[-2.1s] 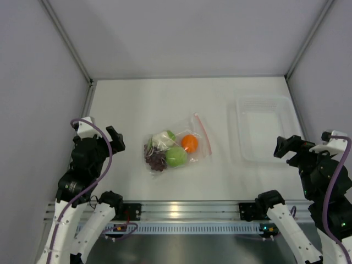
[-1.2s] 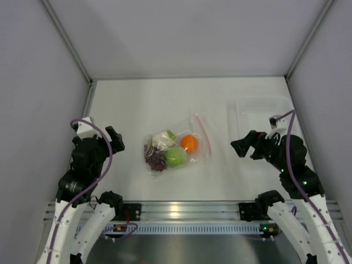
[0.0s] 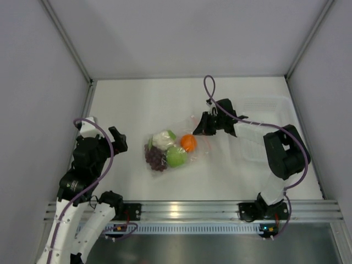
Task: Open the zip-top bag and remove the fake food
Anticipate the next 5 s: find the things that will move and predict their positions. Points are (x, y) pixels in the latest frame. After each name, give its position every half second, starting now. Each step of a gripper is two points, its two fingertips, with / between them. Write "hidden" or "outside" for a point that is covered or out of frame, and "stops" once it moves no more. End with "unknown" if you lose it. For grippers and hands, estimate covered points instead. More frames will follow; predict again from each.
clear zip-top bag: (177, 145) (180, 142) (191, 145) (191, 162) (197, 170) (199, 172) (201, 173) (197, 173) (196, 176) (200, 179) (196, 174)
orange toy persimmon: (189, 143) (181, 136) (186, 144) (188, 163) (194, 170) (196, 172) (199, 172) (194, 172) (192, 175) (196, 178) (194, 172)
white toy cauliflower: (163, 140) (164, 141) (181, 149) (178, 173) (185, 181) (186, 182) (190, 182) (181, 181) (176, 181) (180, 183) (178, 179)
green toy cabbage: (176, 157) (180, 155) (199, 158) (204, 173) (211, 178) (213, 177) (217, 177) (207, 179) (202, 183) (205, 186) (204, 178)
purple toy grapes: (155, 158) (156, 158) hidden (179, 178) (182, 183) (182, 183) (186, 185) (175, 182) (171, 181) (176, 183) (172, 179)
robot's left gripper: (104, 141)/(124, 136) (104, 141)/(125, 135) (113, 137)/(133, 136) (144, 132)/(154, 151) (163, 136)/(163, 158) (177, 154)/(176, 162) (178, 159)/(178, 159) (184, 154)/(184, 154) (187, 158)/(187, 158) stops
robot's right gripper: (193, 134)/(193, 134) (191, 125)/(191, 124) (184, 135)/(184, 135) (192, 148)/(192, 148) (196, 157)/(196, 157) (203, 159)/(203, 158) (204, 158)/(204, 157) (204, 159)/(204, 156) (196, 156)/(197, 149) (183, 156)/(184, 150) (182, 154)/(182, 152)

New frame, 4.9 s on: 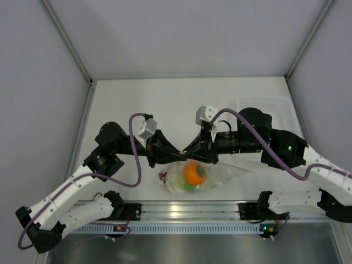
clear zip-top bag: (197, 175) (190, 172) (182, 148) (184, 144) (185, 149) (185, 152) (190, 156) (205, 164) (205, 164) (202, 163) (197, 156)
orange toy persimmon: (195, 173) (188, 171) (181, 148) (178, 145) (183, 149) (187, 153) (193, 155) (198, 164) (198, 165) (198, 163) (195, 154)
white toy cauliflower: (179, 179) (173, 178) (171, 153) (169, 151) (169, 159) (171, 163) (177, 164) (183, 169) (183, 169) (183, 168) (183, 160)
green toy cabbage: (205, 178) (197, 180) (191, 162) (189, 160) (190, 158) (181, 168) (183, 170) (205, 177) (205, 178) (205, 176) (202, 171)
purple toy grapes: (173, 179) (168, 181) (174, 160) (174, 159) (163, 162) (162, 172) (167, 171) (183, 174) stops
robot's left gripper: (187, 157)/(187, 157) (181, 147)/(181, 147) (165, 120)/(165, 120) (161, 115)/(161, 115) (178, 130)/(178, 130) (187, 140)/(187, 140) (194, 141)/(194, 141) (195, 139)/(195, 139) (194, 140)/(194, 140) (194, 140)/(194, 141) (189, 114)/(193, 121)
robot's right gripper: (182, 155)/(182, 153) (188, 154)/(189, 152) (207, 151)/(208, 149) (218, 151)/(219, 149) (218, 152)/(223, 146) (220, 146)/(227, 138) (220, 134)/(229, 127) (218, 142)/(227, 133) (219, 149)/(226, 141) (216, 158)/(219, 153) (209, 142)/(209, 141)

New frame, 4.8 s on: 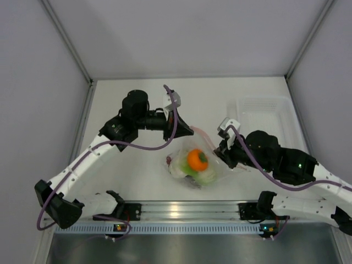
clear zip-top bag: (199, 162) (194, 143) (195, 144) (192, 139) (187, 131) (186, 128) (195, 134) (201, 135) (202, 135) (204, 138) (204, 140)
orange toy persimmon: (197, 160) (190, 143) (188, 142) (188, 138) (186, 126) (190, 122) (201, 130) (208, 133) stops
white toy cauliflower: (182, 166) (186, 147) (186, 148) (184, 143) (178, 129) (178, 123) (188, 128) (192, 129) (195, 131) (194, 137) (193, 139)
green toy cabbage: (205, 174) (195, 165) (199, 161) (195, 156) (183, 144) (178, 138) (188, 145) (195, 149) (201, 149) (210, 151) (212, 151)
purple toy grapes: (183, 172) hidden hidden hidden hidden (168, 136) (175, 140) (181, 144) (187, 147) (195, 155) (196, 157)
robot's left gripper: (193, 132)/(193, 132) (175, 98)/(189, 105) (177, 115)/(189, 115) (187, 130)/(193, 130) (168, 108)/(169, 108) (177, 113)/(177, 113) (200, 116)/(200, 116) (210, 116)/(210, 116) (205, 114)/(205, 114) (202, 116)/(202, 116) (197, 121)/(197, 121)
robot's right gripper: (213, 151)/(213, 150) (205, 124)/(205, 124) (201, 118)/(202, 118) (200, 117)/(201, 117) (212, 120)/(212, 120) (216, 131)/(216, 131) (229, 135)/(230, 135) (222, 121)/(224, 121) (211, 123)/(215, 124) (215, 120)/(224, 121) (204, 127)/(216, 127)

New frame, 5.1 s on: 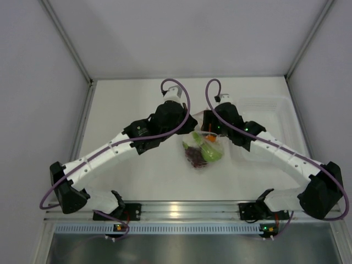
clear zip-top bag: (203, 140) (200, 143) (199, 143) (198, 142) (198, 142) (198, 141) (195, 141) (193, 142) (193, 142) stops
orange toy persimmon: (210, 133) (208, 134) (208, 133) (209, 130) (210, 125) (231, 112) (259, 113) (259, 124) (252, 122) stops
white toy cauliflower: (193, 140) (189, 142) (188, 142) (189, 142) (188, 142) (187, 142) (184, 142) (182, 143) stops
green toy cabbage: (211, 151) (208, 152) (207, 152) (208, 152) (207, 152) (206, 151) (203, 151) (201, 152) (200, 154) (198, 156) (195, 160)
purple toy grapes: (196, 157) (192, 158) (190, 158) (190, 158) (190, 158) (188, 158) (185, 159) (183, 159) (182, 160) (180, 161) (178, 162)
robot's left gripper: (196, 122)/(196, 122) (194, 126)/(194, 126) (192, 126)/(192, 126) (191, 125)/(191, 125) (190, 125)/(190, 125) (185, 128)/(185, 128) (181, 127)/(181, 127) (180, 128)/(181, 128) (184, 129)/(184, 129) (192, 124)/(192, 124) (201, 125)/(201, 125)
robot's right gripper: (203, 128)/(217, 128) (199, 131)/(214, 130) (203, 129)/(211, 129) (203, 127)/(211, 126) (201, 125)/(209, 124) (229, 105)/(237, 105) (258, 111)/(267, 114) (254, 120)/(262, 123) (251, 108)/(265, 112) (219, 115)/(224, 115) (200, 131)/(204, 130)

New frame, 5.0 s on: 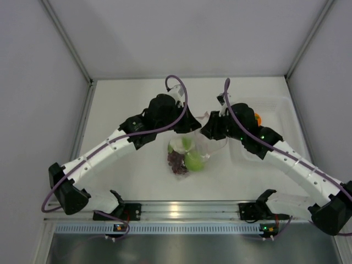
clear zip-top bag: (195, 145) (200, 143) (203, 144) (203, 147) (201, 148) (194, 147) (193, 146) (195, 146) (198, 145) (202, 144) (202, 144)
white toy cauliflower: (180, 144) (192, 142) (196, 143) (196, 141) (194, 142) (188, 141) (188, 140) (192, 139) (200, 139) stops
green toy cabbage: (195, 161) (205, 157) (210, 158) (208, 161) (207, 161) (200, 160) (200, 158) (199, 160) stops
purple toy grapes: (178, 162) (192, 160) (196, 161) (192, 161) (190, 160) (182, 157) (182, 156) (183, 156) (185, 155) (190, 155) (190, 158)
robot's left gripper: (200, 125)/(201, 125) (192, 122)/(193, 122) (190, 124)/(190, 124) (194, 127)/(194, 127) (202, 129)/(202, 129) (202, 130)/(202, 130) (202, 130)/(202, 130) (198, 127)/(198, 127) (192, 125)/(192, 125) (189, 123)/(189, 123) (195, 126)/(195, 126)
robot's right gripper: (201, 130)/(204, 130) (213, 126)/(217, 125) (210, 132)/(215, 131) (204, 141)/(209, 140) (200, 139)/(207, 138) (194, 142)/(202, 142) (197, 140)/(197, 140) (201, 135)/(201, 135) (207, 133)/(207, 133) (208, 135)/(208, 135) (197, 129)/(198, 129)

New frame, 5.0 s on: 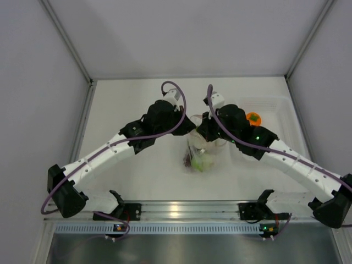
clear zip-top bag: (202, 144) (201, 142) (206, 142) (205, 146) (206, 144) (207, 141) (204, 139) (201, 139) (200, 140) (197, 139) (192, 137)
white toy cauliflower: (201, 138) (202, 136) (206, 132) (204, 134) (205, 124) (216, 107) (253, 95) (271, 101) (274, 116) (268, 124) (268, 124)
green toy cabbage: (202, 161) (202, 155) (208, 155) (206, 159) (211, 156) (214, 153) (212, 153) (210, 153) (209, 153) (205, 152) (197, 150)
purple toy grapes: (190, 158) (186, 153) (195, 152) (197, 154) (200, 150) (201, 148) (200, 147) (199, 147) (198, 146) (192, 147) (181, 149)
robot's left gripper: (195, 126)/(195, 126) (195, 125)/(195, 125) (193, 126)/(193, 126) (193, 126)/(193, 126) (191, 127)/(191, 127) (188, 127)/(188, 127) (183, 128)/(183, 128) (182, 128)/(182, 128) (182, 129)/(182, 129) (178, 125)/(178, 125) (179, 117)/(179, 117)
robot's right gripper: (197, 129)/(198, 129) (203, 124)/(203, 124) (211, 122)/(212, 122) (202, 126)/(202, 126) (215, 113)/(215, 112) (225, 96)/(225, 96) (261, 84)/(262, 84) (281, 98)/(281, 98) (280, 108)/(282, 108) (267, 100)/(281, 107) (240, 111)/(249, 113)

